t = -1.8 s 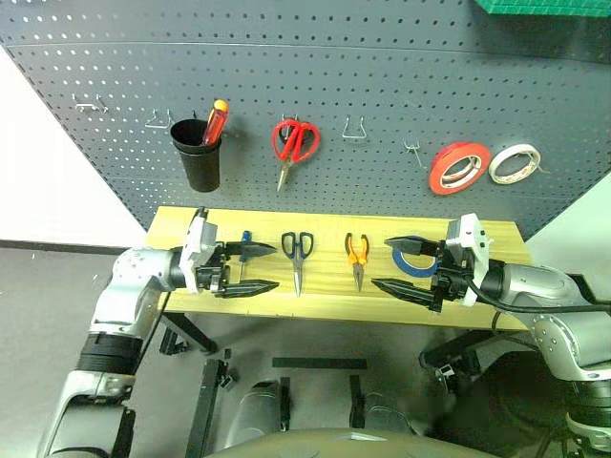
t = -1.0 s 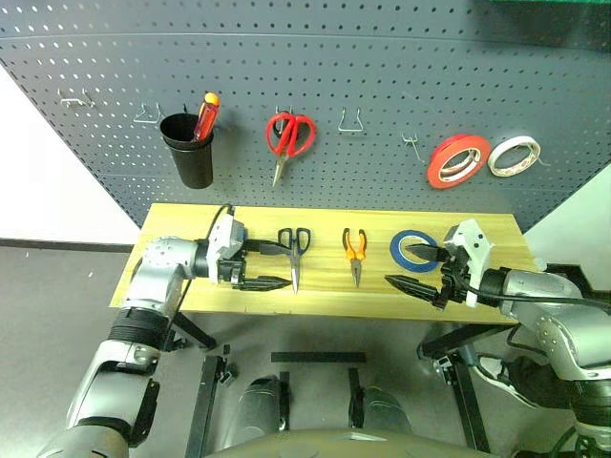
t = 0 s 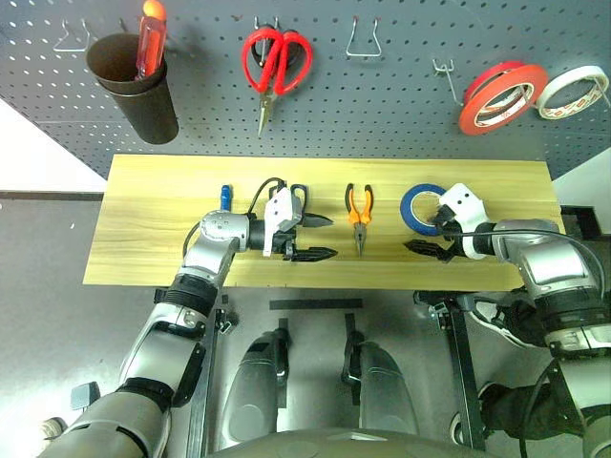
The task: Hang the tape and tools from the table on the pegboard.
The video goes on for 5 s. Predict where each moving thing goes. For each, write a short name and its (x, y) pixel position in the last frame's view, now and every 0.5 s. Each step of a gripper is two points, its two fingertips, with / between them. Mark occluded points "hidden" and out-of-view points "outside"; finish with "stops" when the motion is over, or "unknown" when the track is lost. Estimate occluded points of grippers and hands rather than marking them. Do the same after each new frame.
blue tape roll: (427, 210) (427, 207) (427, 210) (438, 206) (451, 182) (446, 147) (420, 146) (409, 148) (404, 145) (404, 143) (406, 133)
orange-handled pliers: (359, 218) (360, 216) (360, 215) (360, 215) (357, 225) (352, 238) (350, 241) (348, 241) (346, 241) (346, 242) (348, 236)
blue-handled scissors: (288, 219) (288, 216) (288, 216) (288, 217) (289, 227) (289, 240) (287, 243) (285, 243) (283, 244) (283, 245) (283, 239)
blue screwdriver: (224, 217) (224, 215) (223, 214) hidden (227, 228) (230, 239) (229, 242) (227, 243) (225, 244) (225, 245) (224, 240)
left gripper: (334, 222)/(338, 253) (329, 217)/(336, 247) (325, 219)/(332, 252) (313, 209)/(317, 246) (302, 181)/(308, 219) (302, 166)/(310, 202) (305, 168)/(313, 202) (306, 171)/(316, 206) (306, 175)/(315, 209) (296, 190)/(306, 220) (284, 209)/(296, 234)
right gripper: (427, 219)/(403, 244) (423, 213)/(404, 235) (422, 219)/(411, 231) (431, 221)/(422, 231) (439, 203)/(427, 218) (432, 169)/(418, 183) (406, 161)/(394, 175) (396, 155)/(381, 171) (399, 168)/(378, 195) (391, 201)/(362, 224) (377, 214)/(348, 228)

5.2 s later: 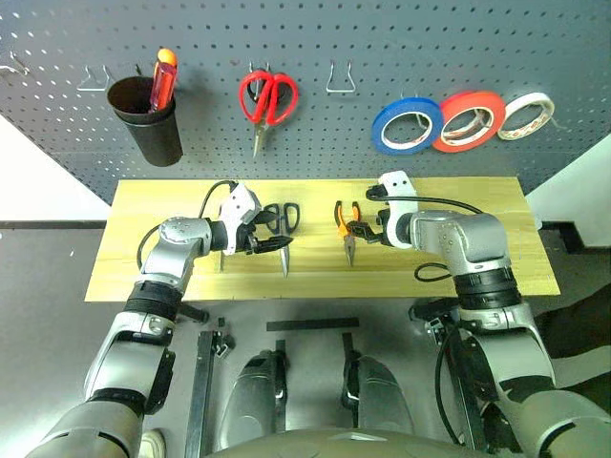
blue tape roll: (408, 126) (419, 102) (426, 99) (428, 99) (426, 99) (416, 120) (406, 145) (406, 149) stops
orange-handled pliers: (348, 232) (349, 219) (350, 217) (352, 214) (354, 214) (347, 187) (355, 78) (353, 43) (352, 50) (357, 66) (352, 90)
blue-handled scissors: (283, 235) (281, 221) (282, 220) (282, 220) (281, 220) (284, 233) (288, 245) stops
blue screwdriver: (222, 236) (217, 222) (217, 221) (217, 221) (217, 221) (222, 232) (230, 242) (230, 247) stops
left gripper: (280, 216)/(293, 239) (293, 213)/(306, 237) (290, 212)/(304, 236) (284, 206)/(298, 230) (284, 200)/(291, 226) (251, 180)/(259, 213) (222, 151)/(235, 179) (228, 147)/(242, 176) (232, 152)/(247, 180) (236, 157)/(251, 184) (241, 169)/(257, 194)
right gripper: (374, 212)/(347, 225) (370, 198)/(348, 211) (351, 196)/(333, 215) (351, 209)/(344, 219) (353, 215)/(345, 221) (350, 188)/(334, 197) (357, 84)/(339, 91) (351, 49)/(335, 52) (349, 56)/(332, 59) (354, 72)/(338, 75) (367, 123)/(347, 135)

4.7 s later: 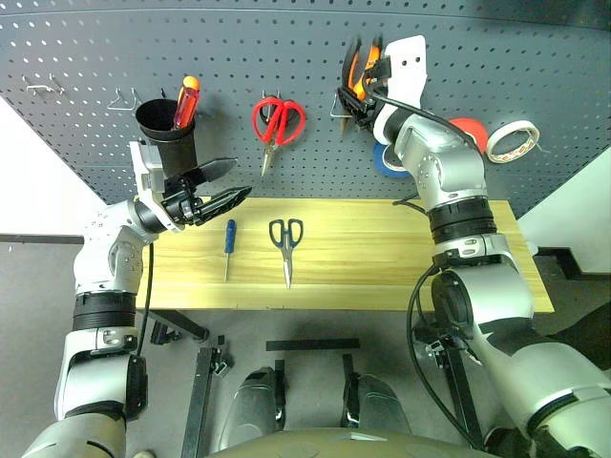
blue tape roll: (405, 150) (404, 151) (404, 152) (409, 147) (416, 136) (423, 122) (430, 112) (431, 111) (432, 111) (430, 121) (423, 137)
orange-handled pliers: (356, 86) (349, 92) (342, 98) (345, 92) (350, 75) (355, 59) (359, 46) (359, 45) (359, 45) (359, 57) (357, 77)
blue-handled scissors: (286, 249) (286, 250) (286, 251) (288, 248) (288, 240) (288, 232) (288, 226) (280, 223) (274, 217) (274, 194) (275, 162)
blue screwdriver: (230, 247) (230, 248) (229, 249) (230, 245) (230, 237) (228, 229) (227, 223) (226, 223) (225, 223) (228, 229) (232, 238)
left gripper: (238, 160)/(252, 188) (243, 175)/(260, 198) (248, 189)/(268, 209) (249, 217)/(276, 231) (257, 237)/(290, 247) (264, 235)/(298, 245) (272, 233)/(306, 243) (274, 230)/(290, 233) (270, 224)/(276, 226) (265, 209)/(272, 213) (260, 188)/(269, 196)
right gripper: (356, 84)/(337, 90) (375, 148)/(354, 166) (393, 213)/(370, 242) (403, 222)/(383, 253) (413, 220)/(393, 252) (419, 219)/(400, 252) (424, 217)/(405, 251) (423, 215)/(406, 250) (423, 212)/(405, 248) (423, 188)/(403, 228) (423, 153)/(401, 198)

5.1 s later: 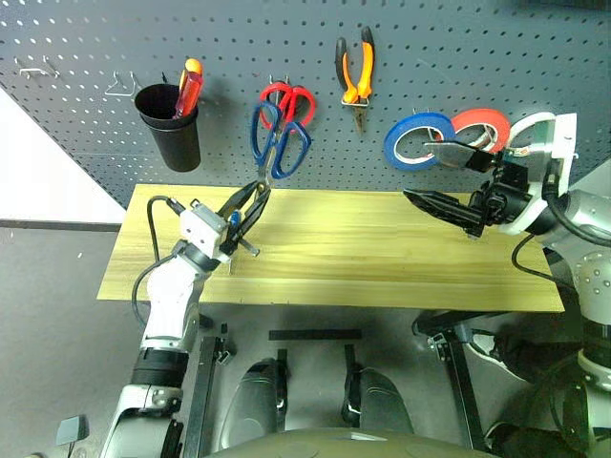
blue tape roll: (420, 141) (418, 144) (416, 146) (415, 147) (412, 149) (411, 149) (416, 141) (421, 129) (424, 126) (426, 127) (425, 134)
orange-handled pliers: (356, 82) (355, 86) (353, 90) (355, 92) (352, 95) (351, 95) (355, 84) (357, 68) (358, 63) (360, 64) (361, 73)
blue-handled scissors: (275, 153) (280, 149) (285, 146) (284, 138) (282, 138) (281, 138) (283, 129) (282, 117) (281, 115) (282, 115) (284, 121)
blue screwdriver: (233, 240) (233, 243) (234, 245) (234, 245) (233, 246) (233, 245) (232, 239) (230, 232) (229, 230) (243, 206) (228, 126)
left gripper: (260, 181)/(270, 188) (264, 176)/(274, 182) (269, 171)/(278, 176) (261, 156)/(282, 167) (235, 172)/(268, 185) (210, 200)/(246, 209) (205, 218)/(240, 225) (211, 225)/(244, 231) (220, 227)/(236, 230) (239, 205)/(247, 208) (222, 127)/(237, 128)
right gripper: (423, 144)/(402, 192) (421, 139)/(401, 186) (419, 135)/(400, 181) (419, 138)/(399, 182) (399, 169)/(381, 208) (372, 194)/(355, 227) (359, 200)/(344, 232) (358, 199)/(344, 234) (352, 198)/(340, 235) (362, 198)/(350, 238) (379, 184)/(365, 227)

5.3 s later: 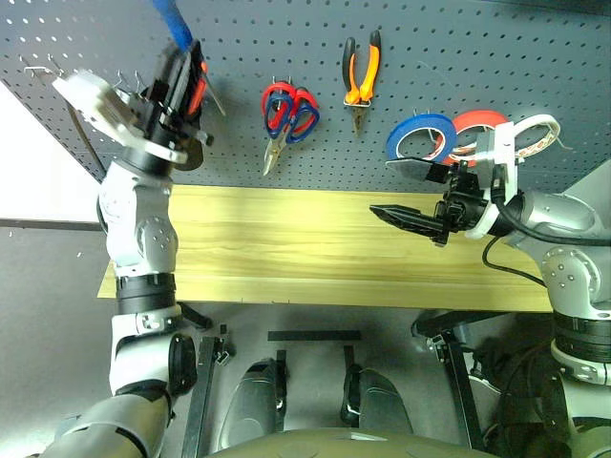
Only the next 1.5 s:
blue screwdriver: (185, 44) (151, 13) (154, 51) (178, 116)
left gripper: (178, 43)/(198, 40) (132, 0)/(153, 0) (146, 53)/(164, 54) (118, 51)/(171, 63)
right gripper: (385, 163)/(369, 207) (380, 134)/(364, 180) (361, 117)/(346, 165) (361, 117)/(345, 165)

